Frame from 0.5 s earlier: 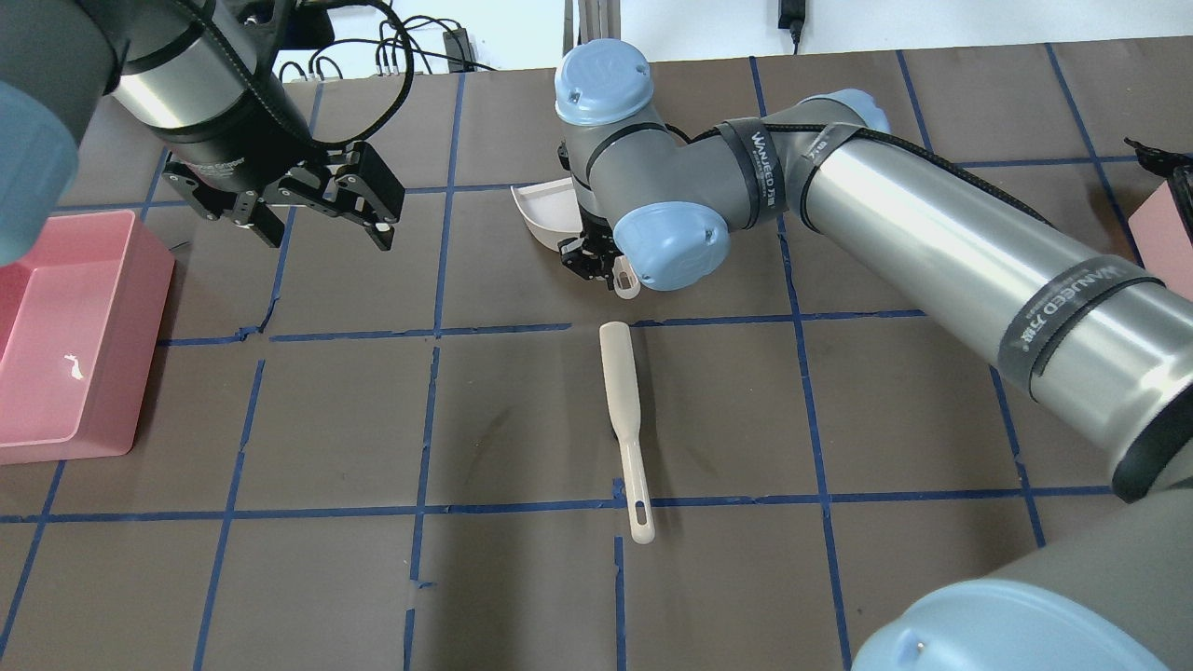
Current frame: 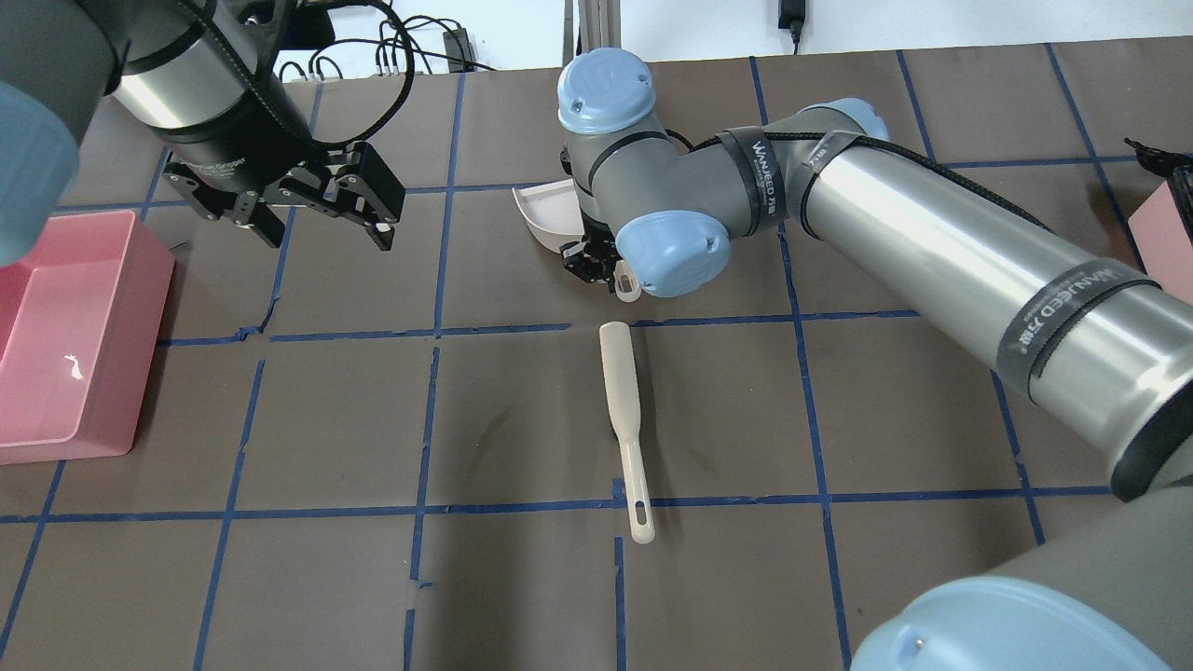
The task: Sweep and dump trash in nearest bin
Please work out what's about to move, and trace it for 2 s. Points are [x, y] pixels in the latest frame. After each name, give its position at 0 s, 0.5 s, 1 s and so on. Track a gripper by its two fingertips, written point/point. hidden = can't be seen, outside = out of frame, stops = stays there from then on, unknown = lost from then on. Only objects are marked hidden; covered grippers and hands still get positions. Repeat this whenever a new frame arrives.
robot's right gripper: [613, 287]/[638, 282] [611, 269]/[671, 257] [686, 225]/[761, 213] [769, 202]/[860, 187] [820, 203]/[922, 192]

